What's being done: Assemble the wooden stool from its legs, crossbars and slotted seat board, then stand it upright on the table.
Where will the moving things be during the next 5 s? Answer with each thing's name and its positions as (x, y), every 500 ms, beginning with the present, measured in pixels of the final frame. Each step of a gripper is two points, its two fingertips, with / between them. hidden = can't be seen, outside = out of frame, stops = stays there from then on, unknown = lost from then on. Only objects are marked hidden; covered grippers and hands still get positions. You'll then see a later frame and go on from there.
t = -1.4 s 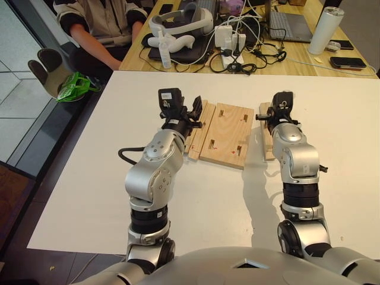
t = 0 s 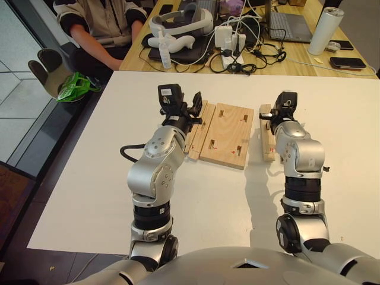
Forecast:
wooden leg marked 4: (268, 132) (265, 130) (262, 128) (259, 126) (259, 128) (258, 129) stops
short wooden crossbar with black ends: (270, 116) (267, 114) (265, 112) (262, 110) stops
left gripper: (195, 94)/(200, 91) (198, 93)/(202, 90) (200, 91)/(204, 88) (202, 90)/(207, 87) (202, 90)/(206, 87) (201, 91)/(206, 88) (196, 97)/(200, 94) (175, 89)/(189, 85) (171, 88)/(188, 84) stops
right gripper: (270, 110)/(276, 110) (268, 108)/(274, 108) (266, 107)/(272, 107) (264, 105)/(270, 105) (263, 106)/(269, 106) (262, 106)/(268, 106) (263, 68)/(277, 68) (273, 16)/(281, 16) (259, 46)/(264, 46) (258, 19)/(264, 19) (256, 37)/(261, 37)

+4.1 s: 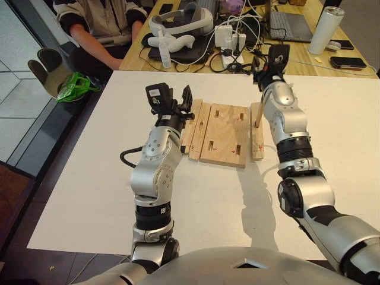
short wooden crossbar with black ends: (261, 110) (261, 110) (261, 111) (261, 111) (261, 111) (261, 111) (258, 111) (252, 112) (237, 118) stops
right gripper: (255, 56)/(260, 56) (259, 9)/(265, 9) (255, 49)/(260, 49) (251, 33)/(257, 33) (250, 64)/(255, 64) (256, 55)/(261, 56) (258, 73)/(264, 72) (259, 93)/(265, 91) (262, 82)/(267, 80) (265, 102)/(270, 93) (258, 112)/(265, 102)

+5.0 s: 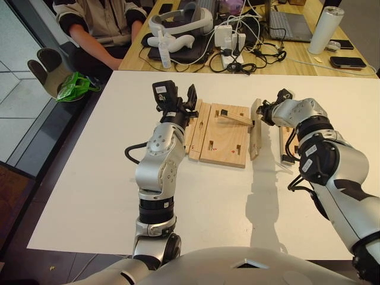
wooden leg marked 4: (255, 129) (254, 130) (253, 131) (252, 132) (252, 131) (252, 131) (253, 130) (285, 73) (276, 44) (261, 39) (266, 54)
short wooden crossbar with black ends: (237, 118) (235, 119) (234, 120) (232, 121) (233, 122) (233, 122) (235, 119) (271, 52) (277, 16) (269, 7) (267, 28)
left gripper: (176, 87)/(194, 84) (176, 86)/(193, 83) (176, 85)/(193, 82) (176, 84)/(192, 81) (178, 83)/(195, 81) (180, 82)/(197, 79) (181, 81)/(198, 78) (180, 80)/(198, 77) (214, 58)/(232, 56) (229, 60)/(249, 67) (212, 74)/(232, 82)
right gripper: (258, 112)/(265, 102) (247, 112)/(256, 105) (236, 112)/(246, 107) (226, 113)/(237, 110) (247, 108)/(259, 106) (247, 115)/(260, 112) (251, 114)/(258, 113) (290, 55)/(298, 54) (292, 11)/(302, 18) (280, 1)/(290, 5) (282, 22)/(292, 25)

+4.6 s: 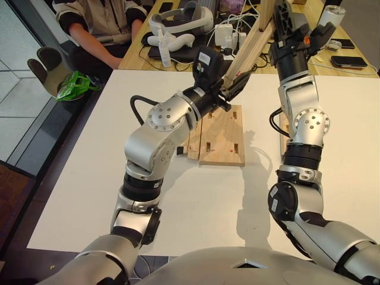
slotted wooden seat board: (222, 135) (222, 135) (222, 135) (222, 135) (222, 135) (222, 135) (223, 135) (228, 137) (232, 140) (233, 134) (236, 133)
wooden leg marked 4: (258, 39) (268, 58) (278, 77) (289, 96) (286, 108) (283, 117) (279, 120) (278, 120) (276, 124) (272, 120) (281, 119)
short wooden crossbar with black ends: (267, 6) (267, 33) (268, 60) (268, 87) (263, 100) (258, 109) (253, 114) (247, 125) (245, 137) (241, 130) (249, 126)
left gripper: (230, 62)/(251, 71) (208, 77)/(227, 85) (186, 92)/(203, 99) (163, 107)/(179, 113) (171, 110)/(187, 115) (178, 110)/(193, 114) (181, 104)/(197, 108) (181, 99)/(197, 104) (178, 93)/(194, 98) (184, 91)/(199, 98) (180, 86)/(196, 91)
right gripper: (277, 0)/(287, 3) (283, 28)/(293, 31) (288, 56)/(299, 59) (293, 84)/(305, 87) (289, 98)/(299, 101) (285, 108)/(294, 110) (280, 111)/(290, 113) (274, 113)/(286, 114) (270, 121)/(285, 121) (266, 117)/(281, 118) (279, 116)/(294, 119)

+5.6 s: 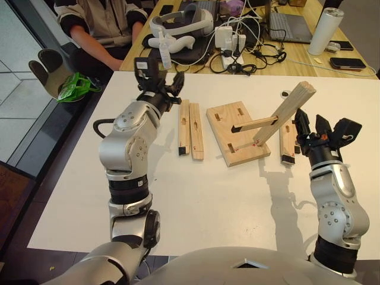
slotted wooden seat board: (237, 133) (236, 134) (236, 134) (236, 134) (236, 134) (236, 133) (235, 133) (235, 133) (235, 132) (235, 125) (235, 123)
wooden leg marked 4: (283, 115) (279, 117) (278, 119) (280, 119) (280, 119) (280, 119) (280, 118) (280, 117) (280, 117) (279, 108) (279, 106)
short wooden crossbar with black ends: (254, 125) (248, 127) (248, 128) (249, 128) (249, 128) (249, 128) (249, 127) (249, 126) (249, 126) (250, 117) (251, 115)
left gripper: (164, 71)/(182, 71) (147, 69)/(166, 66) (142, 58)/(161, 53) (139, 66)/(158, 60) (162, 104)/(178, 101) (198, 139)/(210, 139) (196, 142)/(209, 142) (194, 145)/(207, 145) (192, 150)/(205, 150) (191, 152)/(206, 152) (190, 154)/(207, 154)
right gripper: (299, 109)/(318, 115) (273, 105)/(295, 111) (277, 96)/(303, 103) (275, 119)/(295, 122) (249, 151)/(264, 143) (229, 141)/(245, 135) (228, 149)/(242, 141) (226, 157)/(239, 147) (230, 179)/(239, 167) (232, 167)/(241, 156) (223, 163)/(233, 152)

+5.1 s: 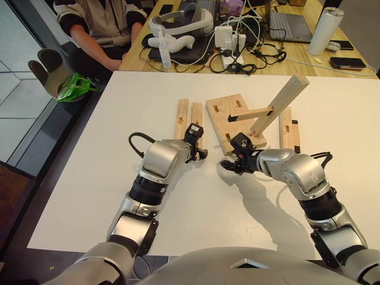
wooden leg marked 3: (197, 131) (197, 130) (196, 129) (196, 129) (197, 128) (198, 128) (192, 119) (181, 106) (170, 92) (167, 90) (164, 67)
wooden leg with black tip: (180, 126) (180, 126) (180, 126) (179, 126) (179, 126) (178, 126) (176, 129) (173, 134) (170, 138) stops
left gripper: (190, 154)/(207, 154) (188, 154)/(203, 154) (186, 153)/(200, 153) (185, 152)/(197, 153) (183, 151)/(195, 152) (182, 151)/(193, 152) (177, 136)/(188, 137) (169, 112)/(180, 113) (162, 88)/(173, 89) (159, 85)/(170, 85) (154, 50)/(166, 49)
right gripper: (220, 163)/(231, 152) (218, 160)/(230, 149) (216, 157)/(228, 146) (214, 154)/(227, 143) (212, 152)/(225, 142) (210, 151)/(223, 141) (202, 143)/(216, 134) (190, 132)/(206, 123) (179, 120)/(196, 112) (183, 98)/(198, 86) (182, 88)/(197, 74)

